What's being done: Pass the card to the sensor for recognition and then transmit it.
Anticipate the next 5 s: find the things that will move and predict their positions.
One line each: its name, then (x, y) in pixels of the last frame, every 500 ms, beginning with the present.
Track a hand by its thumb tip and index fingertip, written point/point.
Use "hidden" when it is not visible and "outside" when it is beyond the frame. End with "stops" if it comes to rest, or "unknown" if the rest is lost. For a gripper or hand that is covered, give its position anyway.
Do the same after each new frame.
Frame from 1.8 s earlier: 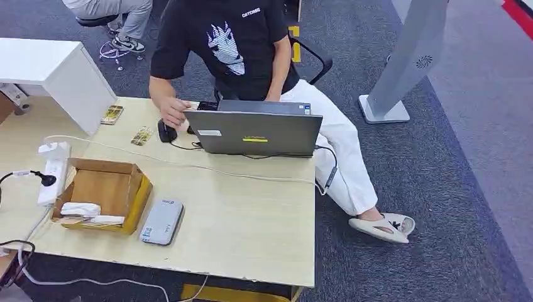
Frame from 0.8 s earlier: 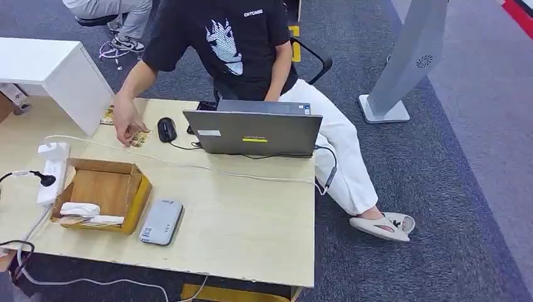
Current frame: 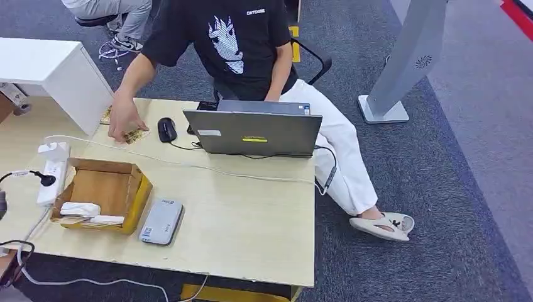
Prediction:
gold patterned card: (133, 135) (123, 143) (112, 152) (109, 164) (94, 176) (127, 195) (131, 206) (134, 216) (140, 216) (144, 218) (150, 220)
left robot hand: (3, 194)/(0, 184) (31, 193)/(21, 163) (59, 192)/(43, 143) (81, 192)/(62, 129) (87, 183)/(97, 166) (126, 200)/(128, 191) (130, 210)/(134, 200) (135, 220)/(139, 209) (141, 220)/(147, 209) (145, 222)/(152, 211) (150, 224)/(156, 212)
human hand on the right: (147, 129)/(124, 142) (132, 136)/(115, 145) (116, 143)/(105, 147) (109, 156)/(101, 159) (104, 169)/(97, 169) (140, 134)/(133, 145) (132, 143)/(118, 149) (123, 151)/(104, 153) (130, 159)/(101, 158) (132, 162)/(101, 159) (134, 163)/(102, 159)

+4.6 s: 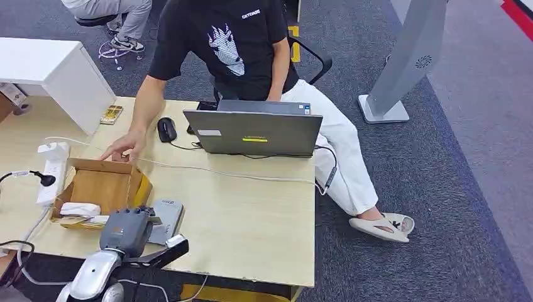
gold patterned card: (145, 219) (152, 220) (146, 185) (124, 139) (122, 123) (133, 127) (144, 133) (140, 139) (142, 143) (151, 146) (155, 147)
left robot hand: (146, 223)/(152, 211) (151, 224)/(157, 213) (147, 189)/(150, 179) (124, 142)/(127, 132) (121, 144)/(121, 121) (132, 179)/(124, 134) (134, 209)/(122, 152) (105, 227)/(95, 168) (77, 234)/(66, 176) (58, 233)/(40, 176) (47, 240)/(27, 186)
human hand on the right: (132, 163)/(101, 159) (134, 163)/(102, 159) (130, 159)/(100, 157) (126, 130)/(112, 133) (130, 121)/(122, 127) (138, 125)/(132, 133) (147, 130)/(141, 139) (140, 138)/(132, 145) (142, 144)/(135, 151) (151, 145)/(145, 153) (131, 140)/(119, 147)

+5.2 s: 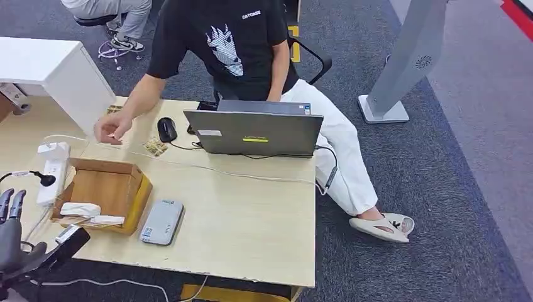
gold patterned card: (97, 224) hidden hidden hidden hidden hidden (120, 225) (122, 227) (120, 209) (113, 175) (106, 142)
yellow cardboard box: (102, 196) (103, 195) (105, 194) (107, 194) (110, 199) (110, 200) (111, 202) (112, 204) (114, 200) (117, 195) (117, 195)
thick white bundle: (81, 209) (82, 209) (84, 208) (85, 207) (88, 213) (88, 217) (90, 220) (90, 222) (90, 221) hidden (95, 206)
flat white bundle: (107, 220) (109, 219) (110, 218) (112, 217) (119, 222) (120, 224) (124, 224) (125, 225) (124, 219) stops
left robot hand: (43, 244)/(23, 191) (70, 245)/(58, 193) (97, 247)/(93, 194) (123, 249)/(127, 196) (118, 241)/(122, 189) (122, 238)/(126, 187) (124, 231)/(129, 211) (125, 231)/(130, 217) (122, 213)/(127, 201) (111, 179)/(115, 169) (103, 160)/(105, 134)
human hand on the right: (115, 137)/(100, 142) (116, 143)/(102, 149) (118, 150)/(103, 157) (119, 157)/(105, 164) (121, 162)/(107, 169) (120, 164)/(107, 172) (121, 164)/(107, 173) (122, 166)/(108, 174) (125, 158)/(109, 168) (116, 146)/(106, 160) (102, 136)/(100, 149)

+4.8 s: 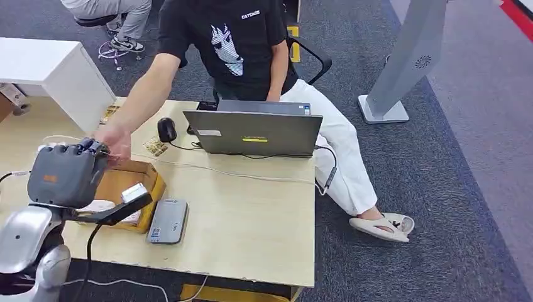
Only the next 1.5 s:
gold patterned card: (106, 154) (115, 133) (149, 143) (151, 146)
left robot hand: (102, 158)/(107, 148) (103, 165)/(96, 120) (93, 184)/(58, 129) (49, 204)/(0, 163)
human hand on the right: (100, 145)/(102, 160) (112, 129)/(106, 138) (142, 135)/(138, 141) (148, 140)/(139, 147)

